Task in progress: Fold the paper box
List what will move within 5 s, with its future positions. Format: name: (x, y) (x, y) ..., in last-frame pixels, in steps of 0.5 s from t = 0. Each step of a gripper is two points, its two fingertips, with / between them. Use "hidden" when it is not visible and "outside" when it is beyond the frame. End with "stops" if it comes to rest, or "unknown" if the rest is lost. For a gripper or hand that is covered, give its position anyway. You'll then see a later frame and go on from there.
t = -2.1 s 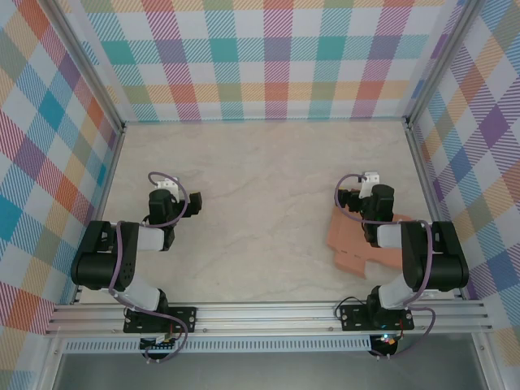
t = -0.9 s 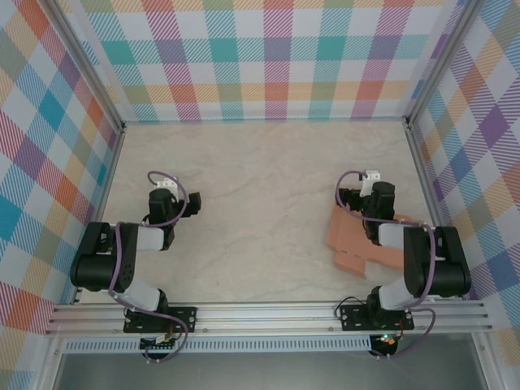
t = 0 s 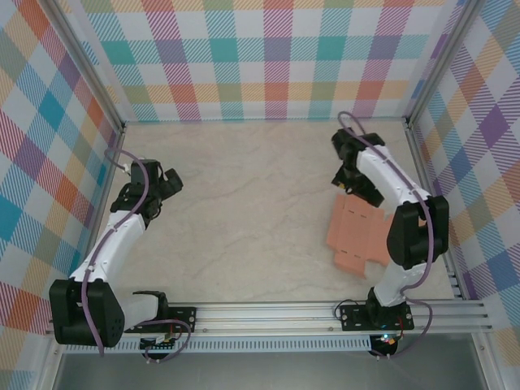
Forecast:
salmon pink paper box: (375, 237) (375, 237) (372, 238) (348, 238) (294, 230) (291, 229) (290, 230) (282, 237) (278, 231) (278, 221) (278, 209)
robot's left gripper: (144, 193)/(171, 178) (153, 203)/(179, 188) (154, 206)/(178, 189) (176, 193)/(200, 182) (230, 191)/(253, 196) (226, 205)/(249, 207) (239, 215)/(250, 214) (244, 206)/(244, 206) (239, 200)/(239, 200) (234, 199)/(235, 199) (233, 187)/(233, 187)
robot's right gripper: (348, 187)/(374, 201) (320, 206)/(345, 215) (331, 219)/(339, 222) (316, 208)/(317, 208) (288, 188)/(290, 193) (304, 177)/(317, 198) (324, 202)/(336, 206) (321, 197)/(325, 198) (310, 181)/(325, 187) (269, 167)/(288, 171) (260, 165)/(271, 185)

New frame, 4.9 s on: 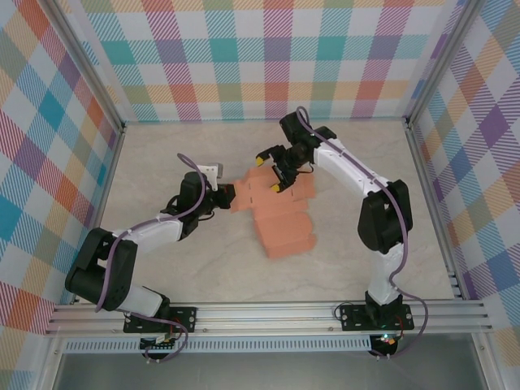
salmon pink paper box: (278, 209) (276, 208) (285, 219) (286, 223) (287, 223) (280, 207) (275, 202) (274, 198) (270, 188) (273, 183) (274, 183)
robot's left gripper: (233, 187)/(233, 187) (231, 186)/(232, 186) (211, 184)/(230, 184) (227, 217)/(243, 212) (243, 212)/(243, 212) (238, 190)/(238, 190) (230, 191)/(230, 191) (218, 194)/(238, 194) (198, 193)/(224, 195) (211, 203)/(234, 208) (224, 194)/(244, 202)
robot's right gripper: (260, 166)/(272, 186) (265, 170)/(269, 178) (265, 167)/(268, 173) (271, 161)/(281, 179) (271, 162)/(281, 183) (264, 161)/(271, 179) (264, 166)/(268, 175) (262, 164)/(262, 165) (253, 163)/(254, 164) (258, 167)/(259, 168) (258, 169)/(259, 170)

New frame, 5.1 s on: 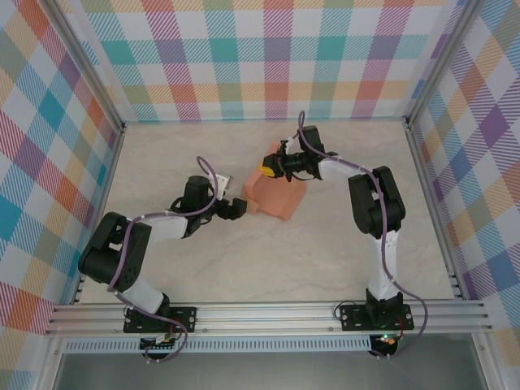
robot's left gripper: (225, 193)/(245, 202) (233, 192)/(251, 205) (236, 190)/(257, 201) (239, 194)/(261, 205) (244, 197)/(266, 208) (249, 198)/(262, 204) (242, 196)/(253, 200) (231, 186)/(244, 189) (203, 183)/(218, 181) (213, 180)/(228, 175) (217, 177)/(233, 172)
robot's right gripper: (258, 169)/(258, 170) (257, 172)/(258, 173) (255, 174)/(259, 180) (257, 175)/(260, 180) (255, 176)/(256, 178) (257, 177)/(261, 182) (274, 187)/(281, 193) (276, 190)/(285, 191) (251, 193)/(262, 189) (251, 206)/(258, 203) (246, 214)/(252, 213)

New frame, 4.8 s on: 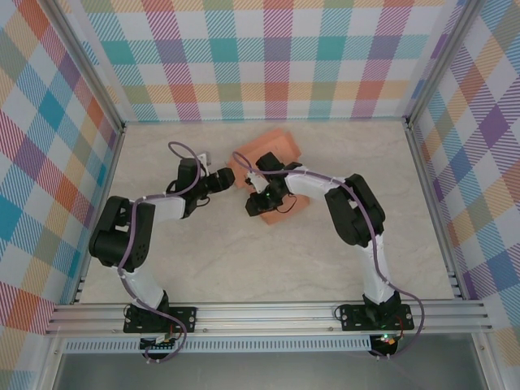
salmon pink paper box: (271, 175) (275, 180) (274, 180) (274, 180) (274, 187) (280, 189) (286, 188) (288, 189) (291, 190) (285, 177) (280, 166)
robot's left gripper: (216, 178)/(231, 173) (217, 174)/(233, 168) (230, 162)/(249, 159) (230, 172)/(239, 171) (238, 175)/(238, 175) (244, 172)/(244, 172) (250, 172)/(250, 172) (249, 172)/(254, 173) (227, 167)/(251, 172) (225, 182)/(246, 187) (227, 177)/(247, 183)
robot's right gripper: (249, 215)/(255, 213) (245, 207)/(252, 207) (277, 164)/(291, 168) (284, 166)/(297, 173) (274, 156)/(286, 171) (269, 143)/(275, 159) (278, 146)/(280, 161) (282, 149)/(282, 153) (279, 158)/(279, 158) (273, 147)/(273, 147) (267, 145)/(267, 145)

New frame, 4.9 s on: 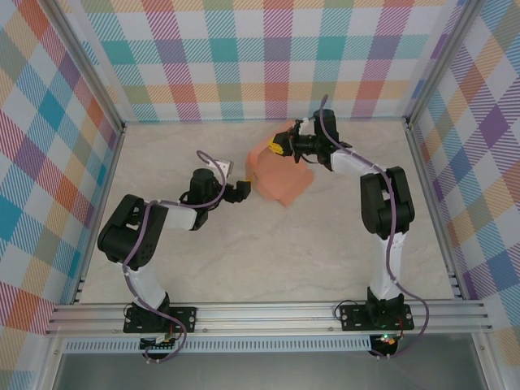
salmon pink paper box: (279, 165) (282, 171) (281, 175) (279, 178) (279, 181) (278, 184) (277, 186) (275, 188) (267, 188) (258, 188) (253, 187)
robot's left gripper: (228, 175)/(248, 181) (232, 178)/(249, 185) (242, 184)/(258, 194) (240, 183)/(256, 190) (242, 182)/(258, 187) (242, 190)/(257, 191) (244, 191)/(253, 191) (245, 190)/(250, 190) (242, 192)/(245, 191) (232, 191)/(233, 191) (225, 183)/(226, 183)
robot's right gripper: (268, 144)/(268, 144) (267, 156)/(267, 156) (265, 160)/(265, 160) (259, 169)/(259, 169) (261, 173)/(261, 173) (261, 175)/(261, 175) (261, 176)/(261, 176) (257, 177)/(257, 177) (255, 181)/(255, 181) (265, 177)/(269, 186) (313, 147)/(324, 153)

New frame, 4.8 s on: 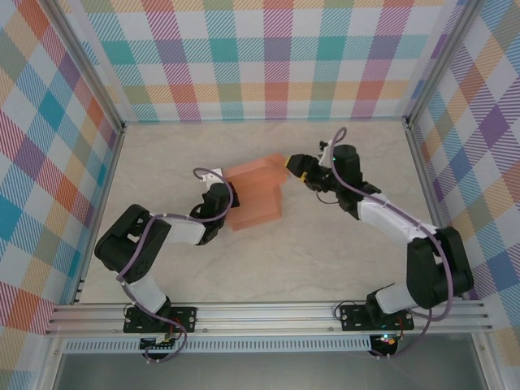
salmon pink paper box: (253, 188) (253, 184) (252, 180) (251, 176) (244, 174) (244, 174) (245, 175) (245, 178) (243, 179) (241, 180) (239, 182)
robot's left gripper: (225, 184)/(227, 184) (224, 174)/(225, 174) (231, 176)/(232, 176) (235, 178)/(236, 178) (232, 176)/(233, 176) (230, 174)/(231, 174) (231, 173)/(232, 173) (231, 176)/(233, 176) stops
robot's right gripper: (286, 163)/(295, 171) (313, 162)/(322, 164) (293, 187)/(306, 180) (287, 177)/(299, 165) (272, 176)/(282, 163) (278, 189)/(288, 175) (303, 168)/(315, 158) (284, 168)/(291, 161) (269, 176)/(275, 168) (262, 178)/(268, 171) (262, 179)/(270, 170)

